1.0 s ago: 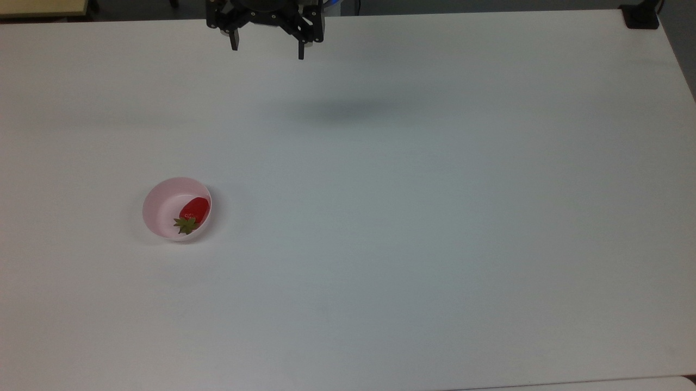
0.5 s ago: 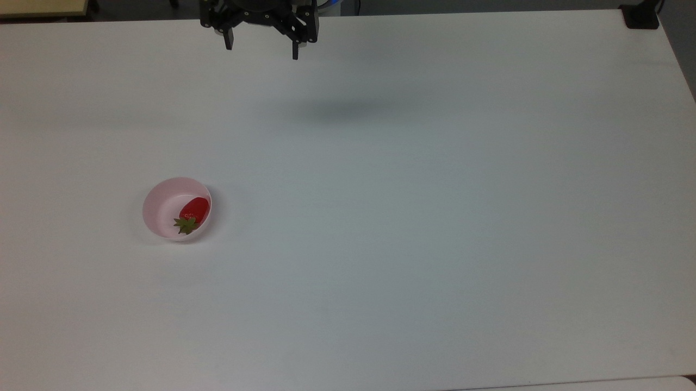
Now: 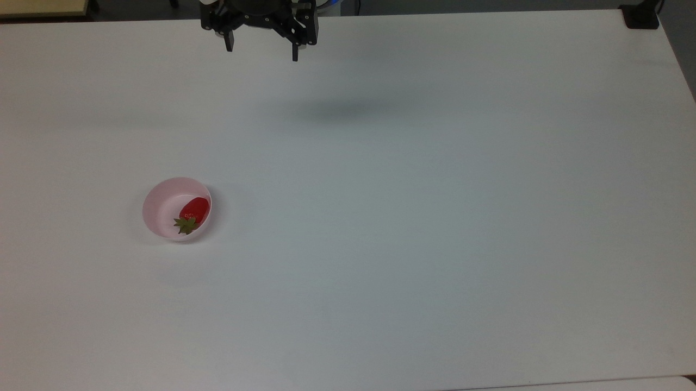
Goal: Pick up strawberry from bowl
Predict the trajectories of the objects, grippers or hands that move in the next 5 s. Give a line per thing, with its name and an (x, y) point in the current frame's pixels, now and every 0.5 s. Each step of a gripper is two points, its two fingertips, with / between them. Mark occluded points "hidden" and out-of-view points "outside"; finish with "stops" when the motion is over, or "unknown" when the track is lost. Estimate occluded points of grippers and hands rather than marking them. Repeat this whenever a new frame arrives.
red strawberry: (193, 214) (193, 214) (193, 214) (193, 214) (192, 215) (190, 219) (187, 217) (174, 211) (169, 201) (118, 183) (68, 174)
gripper: (232, 47)/(291, 55) (218, 86)/(276, 95) (168, 143)/(220, 155) (164, 194)/(201, 204) (166, 200)/(195, 209) (164, 209)/(193, 218) (158, 206)/(195, 218) (163, 209)/(191, 219) (167, 200)/(188, 207) (116, 182)/(139, 188) (56, 173)/(81, 174)

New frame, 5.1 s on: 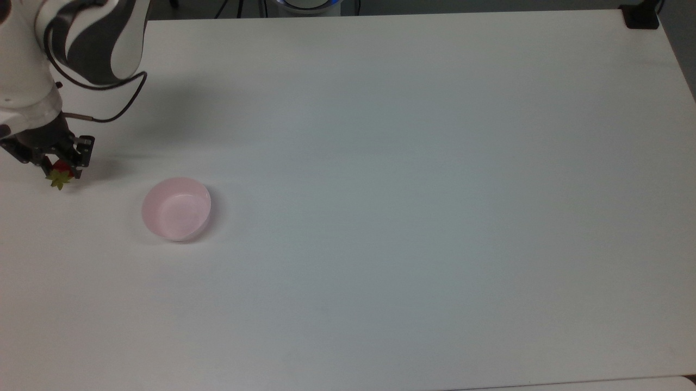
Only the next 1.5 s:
gripper: (53, 175)/(78, 177) (29, 174)/(79, 178) (133, 151)/(190, 160) (240, 74)/(300, 86)

